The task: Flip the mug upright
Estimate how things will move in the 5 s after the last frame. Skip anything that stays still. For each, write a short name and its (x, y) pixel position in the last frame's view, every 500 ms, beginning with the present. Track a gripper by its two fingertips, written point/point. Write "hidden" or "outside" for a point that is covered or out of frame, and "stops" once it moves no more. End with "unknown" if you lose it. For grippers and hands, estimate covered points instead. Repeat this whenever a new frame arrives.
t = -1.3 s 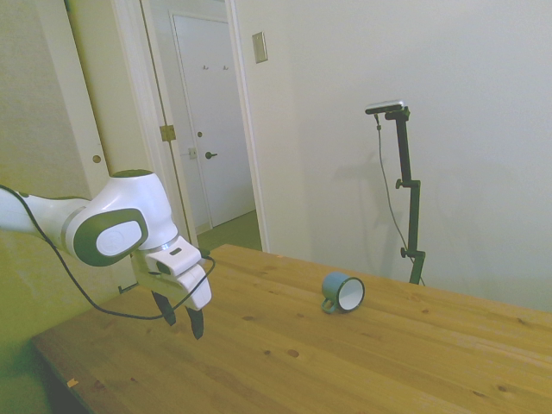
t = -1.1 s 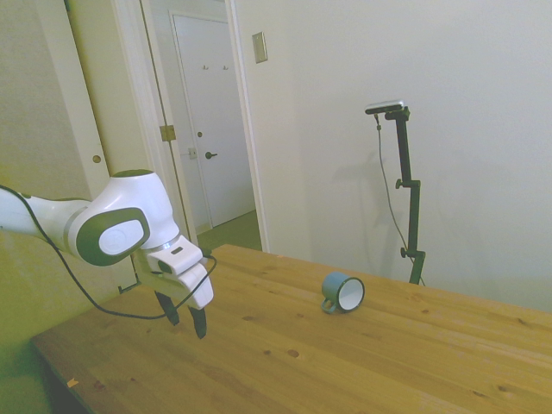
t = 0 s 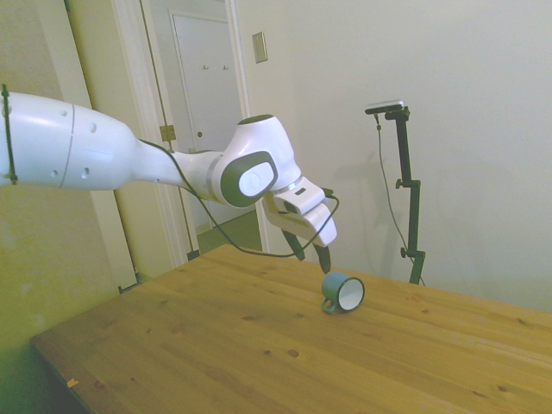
gripper: (327, 270)/(305, 257) (365, 275)/(342, 259) (367, 285)/(344, 265) (363, 289)/(341, 268) (353, 296)/(332, 274) (347, 292)/(326, 270) (343, 290)/(322, 267) (337, 289)/(317, 265) (338, 289)/(317, 266) (333, 284)/(324, 273) (329, 279)/(326, 275)

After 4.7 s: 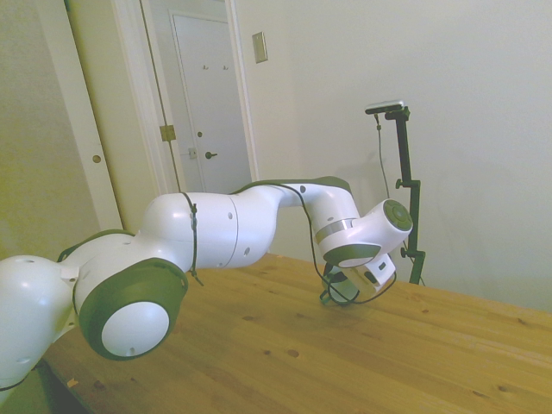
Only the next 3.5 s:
blue enamel mug: (341, 286) (342, 282) (342, 278) (317, 280) (306, 286) (316, 301) (322, 304) (324, 308)
gripper: (332, 282)/(325, 274) (330, 274)/(329, 274) (332, 267)/(332, 267) (307, 271)/(307, 271) (291, 274)/(291, 274) (305, 291)/(305, 291) (312, 294)/(312, 294) (318, 296)/(314, 294)

